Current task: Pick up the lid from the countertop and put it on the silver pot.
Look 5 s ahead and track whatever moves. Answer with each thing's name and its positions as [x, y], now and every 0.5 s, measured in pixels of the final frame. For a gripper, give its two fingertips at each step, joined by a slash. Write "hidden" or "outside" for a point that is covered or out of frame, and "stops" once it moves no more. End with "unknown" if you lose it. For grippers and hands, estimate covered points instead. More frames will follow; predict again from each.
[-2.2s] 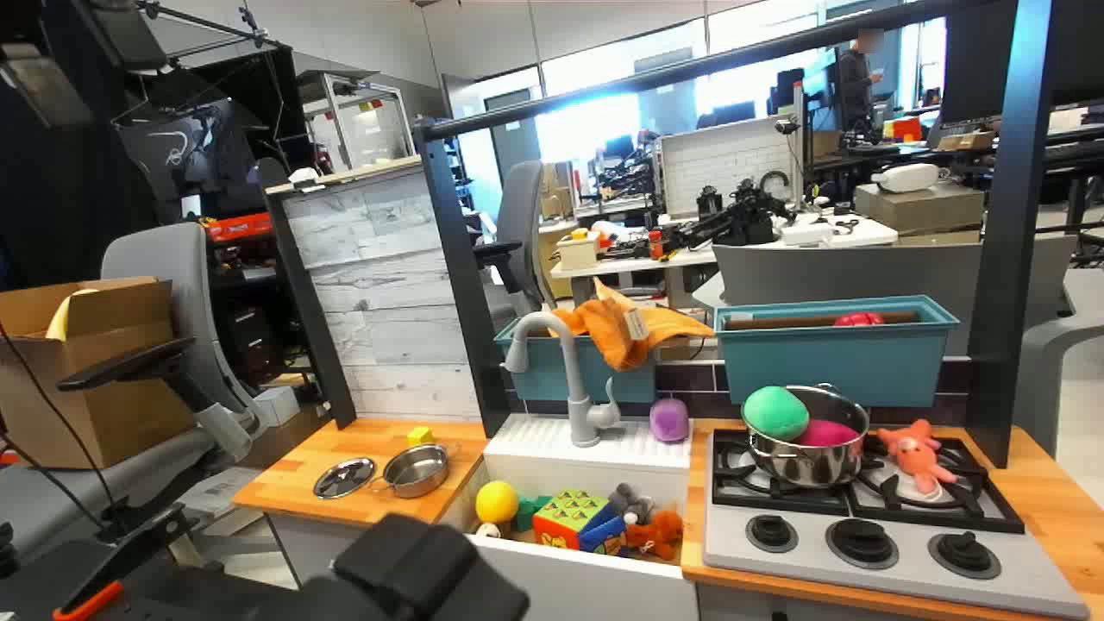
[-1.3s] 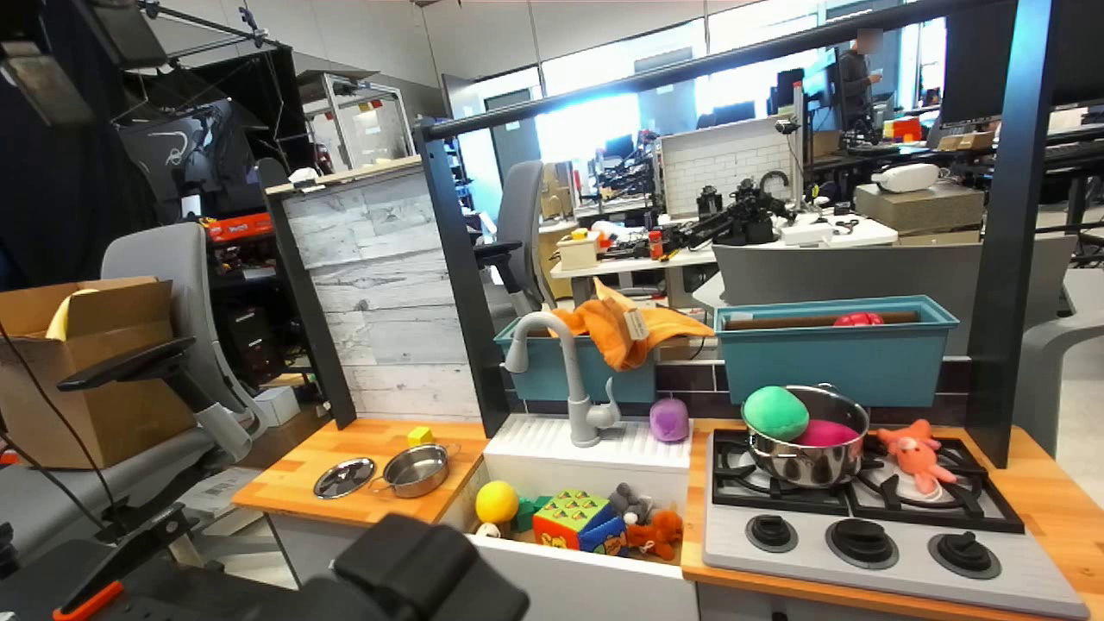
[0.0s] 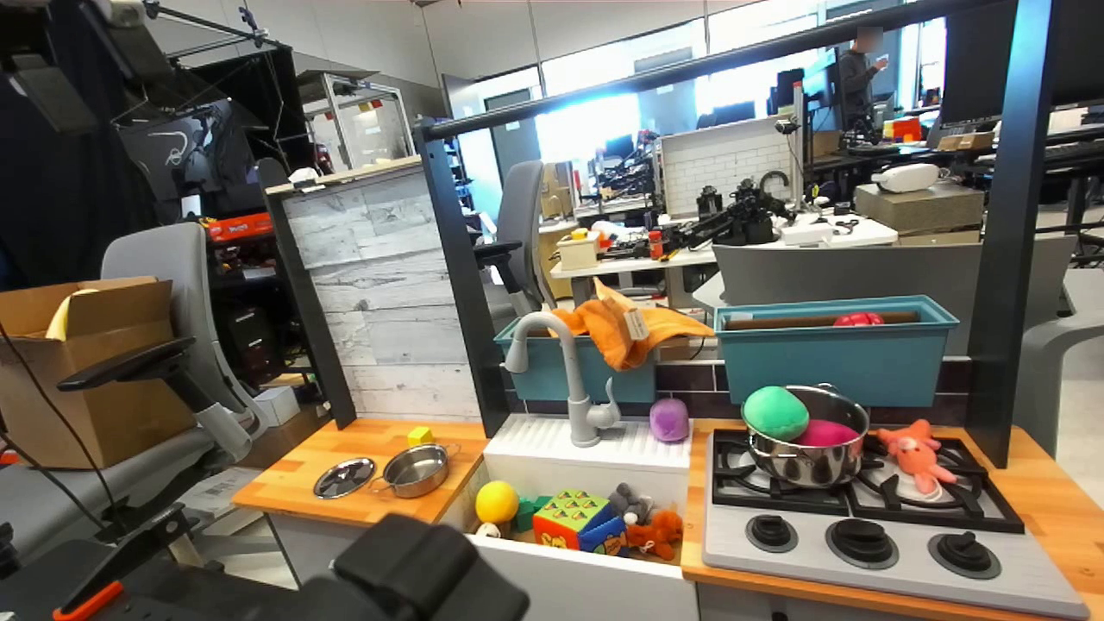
gripper: [153, 77]/[87, 129] [184, 127]/[114, 166] [215, 259]/[153, 296] [288, 305]/[233, 332] [344, 375]/[291, 393] [372, 446]/[318, 466] [369, 477]/[315, 499] [367, 457]/[315, 479] [376, 445]/[326, 466] [382, 451]/[331, 471] [385, 456]/[337, 476]

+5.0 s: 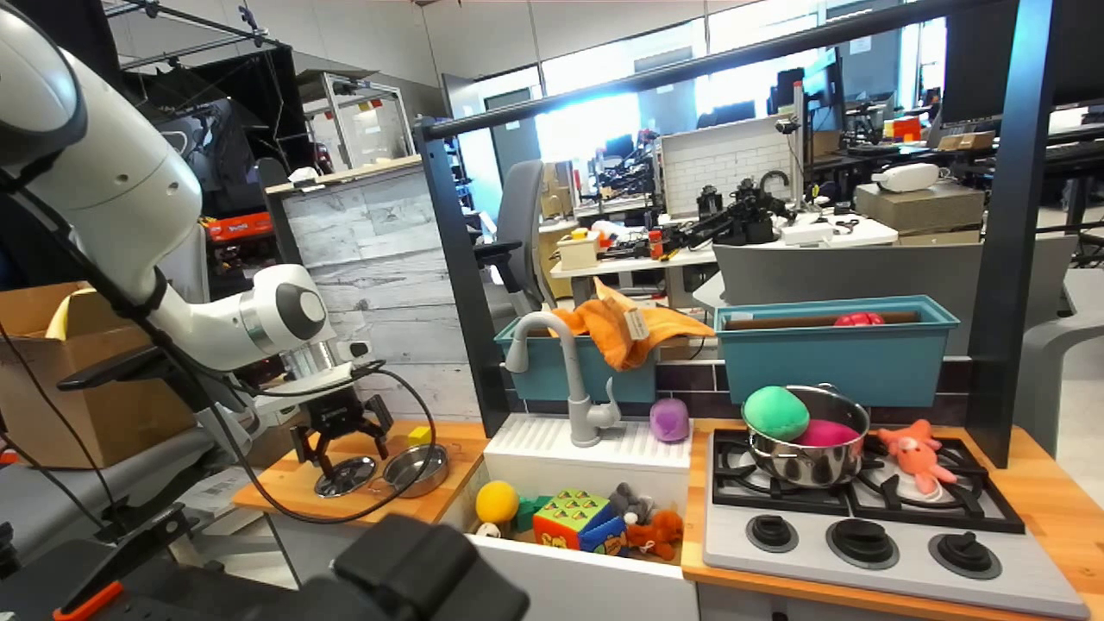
small silver lid: [345, 478] [358, 470] [367, 461] [373, 451] [381, 442] [393, 439] [404, 435] [412, 435] [411, 445] [411, 454] [414, 458]
gripper: [385, 456]/[337, 476] [377, 460]/[355, 468] [374, 459]/[362, 464] [380, 445]/[368, 449] [387, 433]/[375, 437] [389, 418]/[376, 423] [412, 416]/[399, 420] [419, 429]/[406, 433] [419, 437]/[406, 441] [417, 446]/[404, 450] [422, 448]/[409, 452]

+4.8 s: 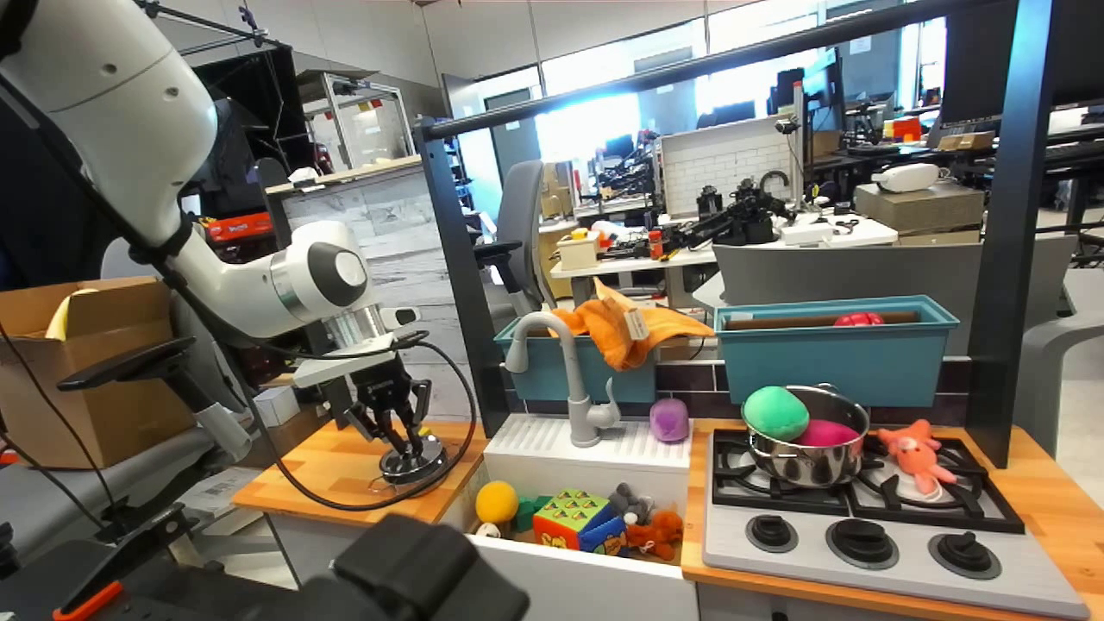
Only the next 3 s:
gripper: [419, 448]/[407, 452] [425, 451]/[413, 455] [428, 453]/[415, 458] [426, 453]/[411, 458] [438, 443]/[396, 458] stops

